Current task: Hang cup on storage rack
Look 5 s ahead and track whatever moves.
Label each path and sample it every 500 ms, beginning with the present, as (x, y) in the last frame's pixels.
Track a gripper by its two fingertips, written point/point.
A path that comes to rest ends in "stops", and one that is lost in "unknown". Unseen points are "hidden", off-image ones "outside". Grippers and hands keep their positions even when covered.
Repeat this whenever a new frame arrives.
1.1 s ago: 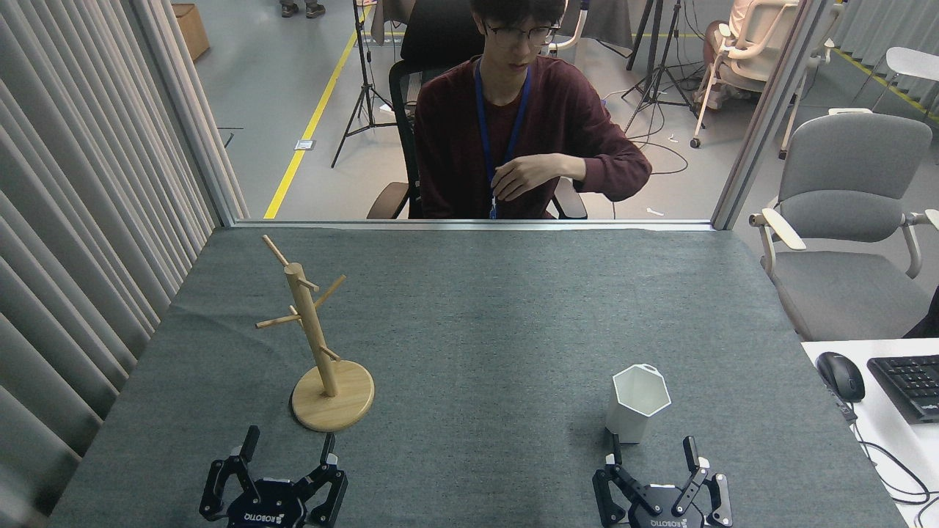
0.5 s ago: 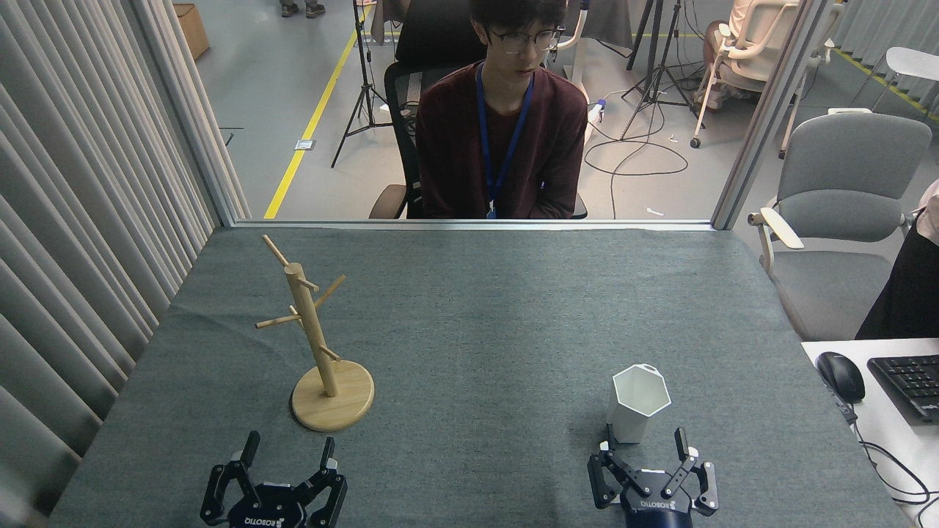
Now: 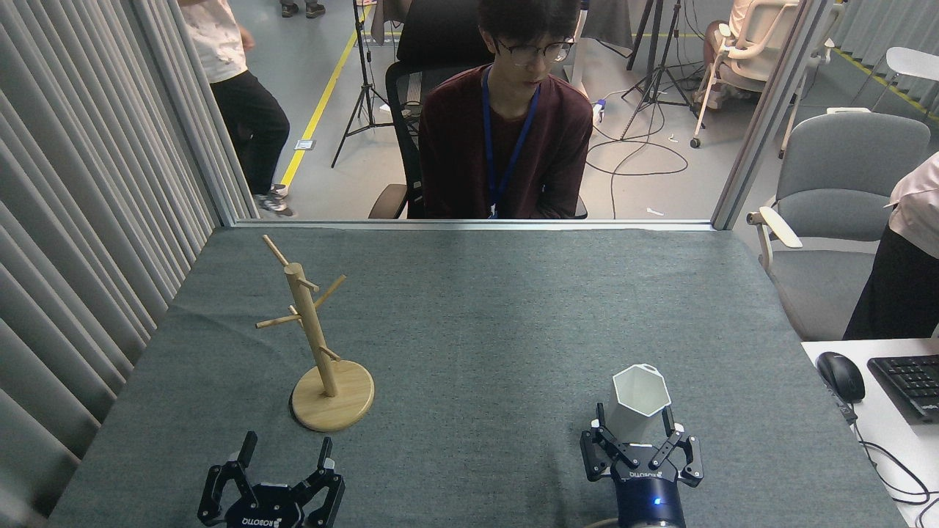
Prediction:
white hexagonal cup: (637, 403) (638, 400) (640, 399) (644, 396) (639, 385) (553, 363) (466, 376) (456, 410) (439, 436) stops
robot's left gripper: (258, 432)/(327, 435) (258, 432)/(327, 436) (257, 432)/(326, 436) (257, 432)/(326, 435) (261, 430)/(330, 436) (370, 437)/(431, 466) (407, 445)/(466, 479) (407, 438)/(465, 471) (410, 423)/(469, 457) (432, 419)/(454, 431) (431, 420)/(454, 434)
robot's right gripper: (662, 406)/(601, 406) (662, 405)/(603, 403) (666, 403)/(607, 400) (673, 389)/(616, 386) (657, 382)/(615, 380) (574, 351)/(528, 349) (483, 362)/(433, 371) (474, 395)/(423, 406) (454, 423)/(401, 438) (460, 430)/(398, 448) (469, 404)/(392, 429)

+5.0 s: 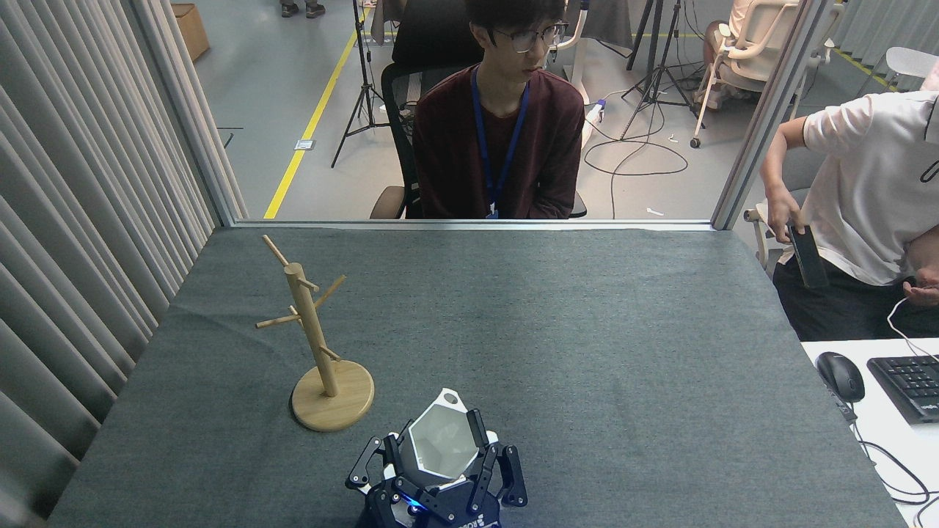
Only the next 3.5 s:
white hexagonal cup: (440, 440) (396, 425) (227, 367) (249, 344) (277, 348) (295, 343) (285, 345) (304, 352)
robot's left gripper: (431, 420)/(454, 433) (387, 407)/(411, 417) (199, 356)/(226, 358) (220, 331)/(245, 334) (251, 335)/(275, 340) (258, 331)/(318, 345) (289, 393)/(346, 413) (253, 418)/(326, 427)
robot's right gripper: (466, 409)/(390, 434) (677, 407)/(619, 385) (698, 418)/(639, 397) (700, 415)/(641, 394) (700, 413)/(641, 392) (700, 415)/(641, 394) (702, 416)/(643, 395) (718, 426)/(656, 409)

